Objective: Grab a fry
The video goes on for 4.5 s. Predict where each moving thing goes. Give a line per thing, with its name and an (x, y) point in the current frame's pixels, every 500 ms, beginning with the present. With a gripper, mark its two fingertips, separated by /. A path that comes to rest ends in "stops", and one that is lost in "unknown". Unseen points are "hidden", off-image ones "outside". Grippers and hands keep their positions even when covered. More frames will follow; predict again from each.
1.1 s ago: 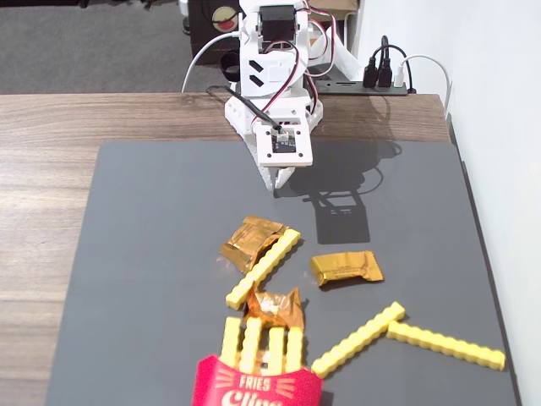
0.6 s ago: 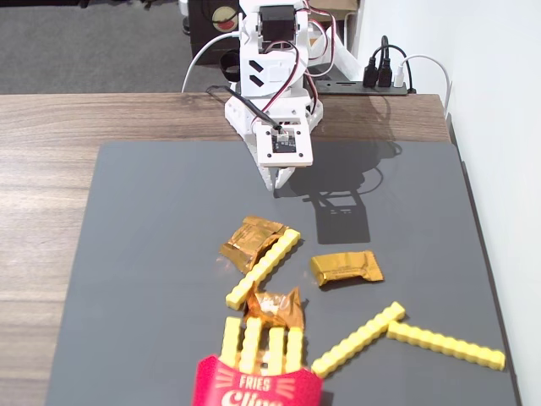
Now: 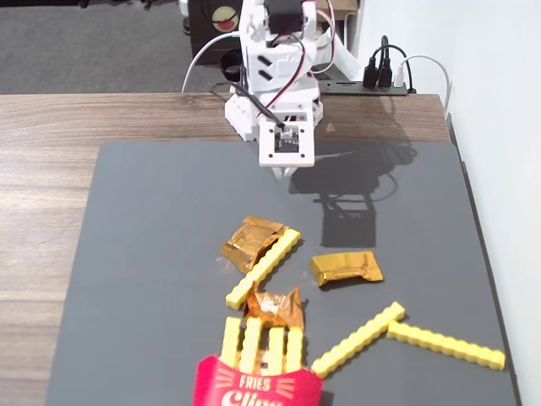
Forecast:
yellow crinkle fry: (358, 340) (358, 340) (358, 340) (358, 340) (358, 340) (358, 340) (357, 338) (346, 317) (320, 270) (283, 210)
gripper: (281, 176)/(282, 176) (304, 177)/(304, 177) (327, 206)/(328, 206) (362, 253)/(368, 255) (374, 294)/(401, 306) (380, 306)/(407, 317) (375, 311)/(393, 319) (373, 308)/(380, 311) (333, 246)/(341, 248) (277, 184)/(285, 184)

